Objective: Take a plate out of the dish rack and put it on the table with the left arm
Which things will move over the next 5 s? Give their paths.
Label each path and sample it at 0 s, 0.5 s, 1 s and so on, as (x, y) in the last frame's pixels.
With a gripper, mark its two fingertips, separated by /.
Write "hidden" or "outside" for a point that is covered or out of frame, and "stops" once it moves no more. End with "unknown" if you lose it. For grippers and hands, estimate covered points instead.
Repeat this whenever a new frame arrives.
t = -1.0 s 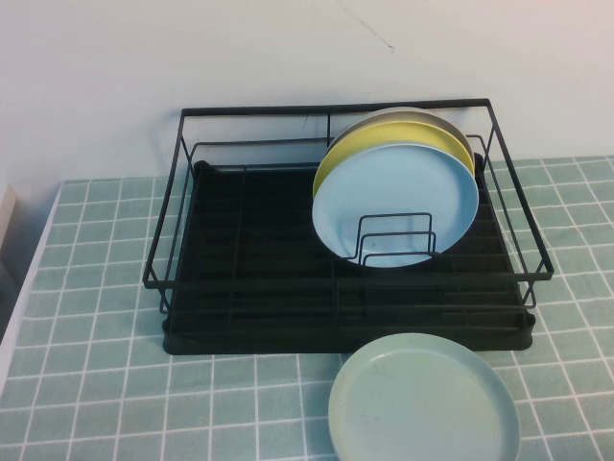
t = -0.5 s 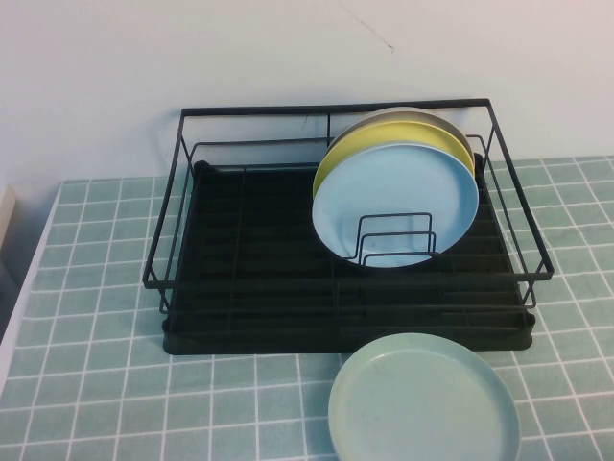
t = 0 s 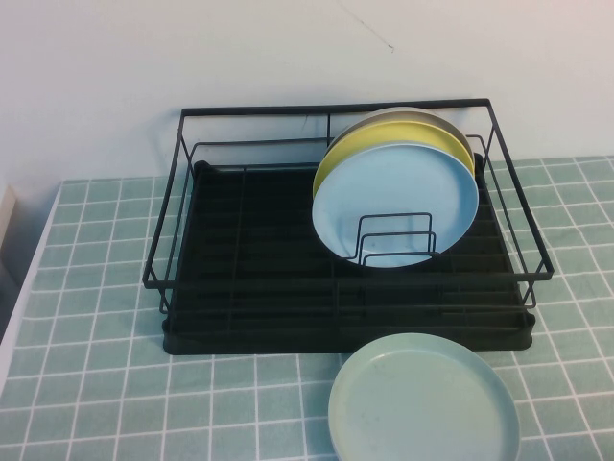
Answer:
robot's left gripper: outside outside outside outside outside (211, 99)/(211, 99) (287, 132)/(311, 142) (372, 166)/(393, 179) (379, 173)/(380, 174) (367, 144)/(372, 149) (345, 154)/(365, 170)

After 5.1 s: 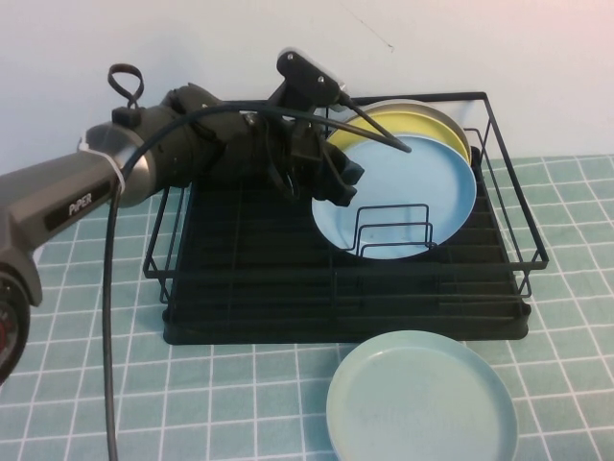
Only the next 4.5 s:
light blue plate: (394, 196) (416, 100) (431, 200) (431, 313) (420, 397) (424, 405) stops
robot's left gripper: (344, 160)/(362, 174) (358, 72)/(363, 77) (365, 118)/(371, 121) (335, 322)/(341, 323) (355, 376)/(369, 378) (281, 219)/(300, 225) (156, 283)/(157, 283) (86, 381)/(86, 381) outside outside

